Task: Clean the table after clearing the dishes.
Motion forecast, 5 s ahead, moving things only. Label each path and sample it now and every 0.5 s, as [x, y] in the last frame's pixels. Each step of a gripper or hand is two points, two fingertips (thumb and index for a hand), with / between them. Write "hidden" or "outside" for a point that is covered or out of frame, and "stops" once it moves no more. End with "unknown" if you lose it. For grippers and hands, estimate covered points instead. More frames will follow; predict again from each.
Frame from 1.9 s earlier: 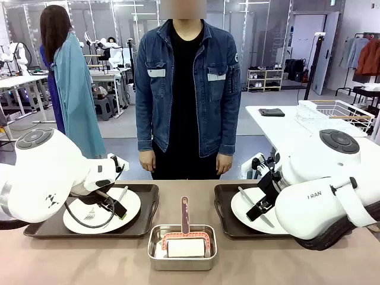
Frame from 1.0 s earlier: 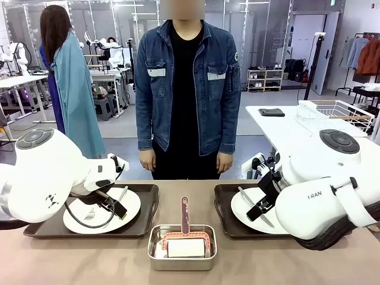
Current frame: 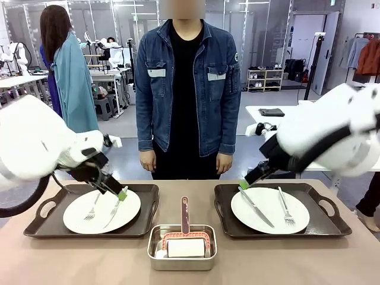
dark brown tray: [281, 211] [281, 211] [281, 211] [281, 211] [281, 211] [281, 211] [281, 211] [277, 209] [260, 182] [266, 162] [271, 143]
white plate: [270, 210] [270, 210] [270, 210] [270, 210] [270, 210] [270, 210] [270, 210] [267, 208] [255, 182] [261, 161] [268, 141]
silver knife: [256, 207] [256, 207] [256, 207] [256, 207] [256, 207] [256, 207] [256, 207] [254, 206] [246, 183] hidden hidden
silver fork: [286, 207] [286, 207] [286, 207] [286, 207] [286, 207] [286, 207] [286, 207] [282, 205] [262, 175] hidden hidden
hand on the left: [155, 168]/[153, 173] [155, 169]/[153, 173] [156, 169]/[154, 174] [165, 170]/[163, 175] [179, 172]/[176, 176] [195, 170]/[195, 176] [206, 187]/[208, 199] [217, 195]/[215, 215] [229, 178]/[230, 199] [252, 161]/[251, 177] [275, 145]/[272, 154]
hand on the right: [217, 169]/[218, 174] [217, 170]/[219, 175] [219, 171]/[220, 176] [228, 171]/[230, 176] [244, 171]/[245, 176] [252, 173]/[251, 178] [308, 179]/[315, 187] [311, 183]/[319, 191] [277, 159]/[284, 162] outside outside
robot's left gripper: [122, 198]/[106, 191] [95, 165]/[96, 176] [48, 173]/[56, 189] outside outside outside stops
robot's right gripper: [259, 178]/[243, 186] [268, 176]/[262, 168] [306, 188]/[302, 173] outside/[378, 193] outside outside outside outside outside outside outside

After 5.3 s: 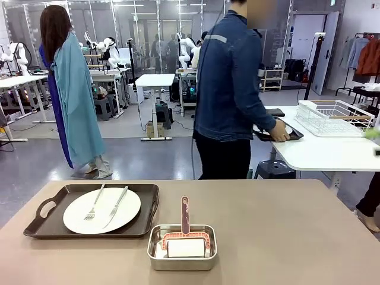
dark brown tray: [274, 131] [283, 127] [286, 126] [286, 126] [286, 126] [286, 126] [286, 126] [286, 126] hidden hidden hidden
white plate: [271, 128] [283, 126] [285, 125] [285, 125] [285, 125] [285, 125] [285, 125] hidden hidden hidden hidden
silver knife: hidden hidden [285, 127] [285, 127] [283, 126] [280, 107] hidden hidden hidden hidden [309, 108]
dark gray cloth: [271, 112] hidden [271, 112] [271, 112] hidden hidden hidden hidden hidden [265, 94] hidden
hand on the left: [289, 135]/[285, 141] [296, 132]/[293, 137] [290, 128]/[287, 134] [284, 122]/[281, 127] [285, 123]/[282, 127] [285, 107]/[283, 112] outside outside outside [312, 94]/[311, 102] [309, 101]/[308, 107]
robot's right gripper: [362, 147]/[352, 129] [275, 112]/[260, 107] [221, 126]/[209, 131] [193, 155]/[187, 165] [192, 159]/[187, 169] [192, 158]/[188, 168] [188, 173]/[190, 180] [182, 188]/[185, 191] [181, 199]/[184, 201] [184, 206]/[189, 205] [186, 211]/[190, 209]

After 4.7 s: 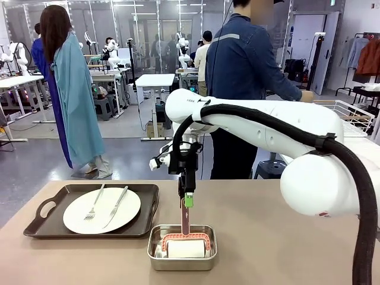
silver fork: hidden hidden hidden [284, 94] [283, 96] hidden hidden hidden hidden [310, 101] [310, 109]
pink lint roller: [186, 236] [186, 236] [186, 237] [186, 237] [186, 225] [195, 193] [211, 193] [227, 204] [241, 224] [252, 240] [251, 236]
dark gray cloth: [265, 94] hidden hidden [281, 97] [282, 98] hidden hidden hidden hidden [261, 95] [264, 96]
hand on the left: [312, 94]/[311, 102] [308, 106]/[305, 110] outside [281, 93]/[280, 100] [278, 94]/[276, 101] outside outside outside outside [309, 98]/[307, 106] [301, 117]/[298, 124]
robot's right gripper: [184, 209]/[188, 207] [187, 213]/[190, 211] [188, 213]/[189, 212] [188, 212]/[188, 212] [187, 203]/[187, 203] [198, 162]/[195, 161] [217, 155]/[212, 153] [261, 207]/[256, 204] [270, 219]/[265, 215] [270, 219]/[265, 215] [273, 225]/[268, 221]

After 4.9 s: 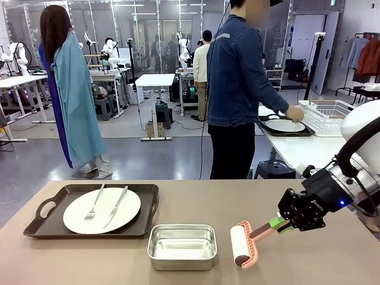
white plate: [285, 125] [285, 125] [285, 117] [285, 110] [290, 108] [298, 105] [300, 98] [337, 93] [346, 105] [347, 108] [349, 107]
pink lint roller: [252, 240] [244, 219] [239, 216] [236, 215] [244, 220] [273, 219] [312, 219] [342, 211] [352, 197] stops
dark gray cloth: [262, 96] [271, 97] [277, 101] [283, 102] [290, 96] [285, 97] [284, 98] [271, 113] [262, 125] [261, 123] [265, 116]
hand on the left: [303, 115]/[299, 122] [294, 126]/[291, 132] [292, 115]/[290, 122] [290, 105]/[287, 113] [287, 104]/[284, 111] [294, 102]/[289, 109] [297, 95]/[292, 103] [335, 88]/[330, 97] [352, 91]/[352, 100] [341, 104]/[340, 111] [287, 132]/[279, 136]
robot's right gripper: [270, 219]/[265, 215] [270, 215]/[265, 211] [255, 195]/[251, 192] [254, 205]/[249, 201] [262, 210]/[257, 206] [295, 209]/[290, 206] [334, 206]/[327, 204] [362, 202]/[355, 201] [367, 177]/[359, 176] stops

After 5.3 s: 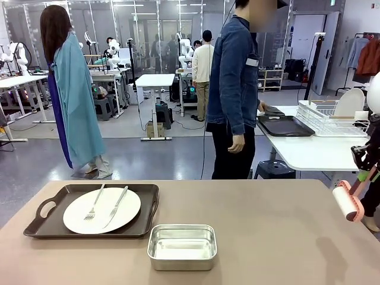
pink lint roller: [353, 195] [329, 184] [249, 168] [194, 200] [186, 216] [185, 221] [185, 222] [185, 224] stops
hand on the left: [238, 149]/[230, 150] [256, 142]/[247, 146] [258, 141]/[249, 145] outside [186, 163]/[185, 168] [181, 165]/[179, 171] [173, 169]/[171, 174] [166, 172]/[164, 177] [158, 173]/[156, 178] [150, 175]/[148, 179] [150, 175]/[147, 179]
hand on the right: [262, 110]/[267, 108] [259, 112]/[264, 113] outside outside [239, 142]/[239, 147] [237, 152]/[237, 156] [234, 163]/[235, 167] [231, 173]/[233, 177] [231, 175]/[233, 179] [216, 175]/[218, 179] [215, 175]/[218, 179]
robot's right gripper: [368, 179]/[360, 178] [342, 165]/[335, 165] [255, 145]/[251, 149] [196, 186]/[193, 191] [190, 194]/[188, 199] [192, 196]/[189, 200] [193, 199]/[191, 203] [187, 203]/[185, 207] [187, 202]/[185, 211] [190, 196]/[188, 208] [191, 188]/[187, 204]

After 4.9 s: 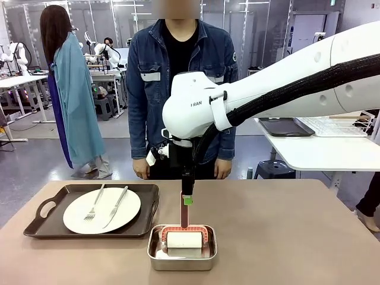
hand on the left: [149, 175]/[147, 179] [153, 175]/[150, 179] [154, 175]/[151, 179] [154, 175]/[151, 179] [154, 175]/[151, 179] [153, 176]/[150, 180] [152, 176]/[149, 180] [130, 173]/[124, 177] [108, 169]/[100, 174] [77, 176]/[66, 181] [49, 188]/[38, 194]
hand on the right: [215, 175]/[217, 179] [217, 175]/[219, 179] [218, 175]/[220, 179] [219, 175]/[221, 180] [219, 176]/[222, 180] [220, 176]/[222, 180] [220, 177]/[223, 180] [206, 172]/[206, 178] [191, 168]/[189, 175] [174, 176]/[172, 188] [163, 193]/[161, 211]
robot's right gripper: [190, 188]/[187, 204] [191, 188]/[188, 203] [191, 188]/[188, 204] [191, 188]/[187, 204] [194, 181]/[188, 195] [240, 173]/[229, 175] [310, 191]/[311, 186] [371, 214]/outside outside outside outside

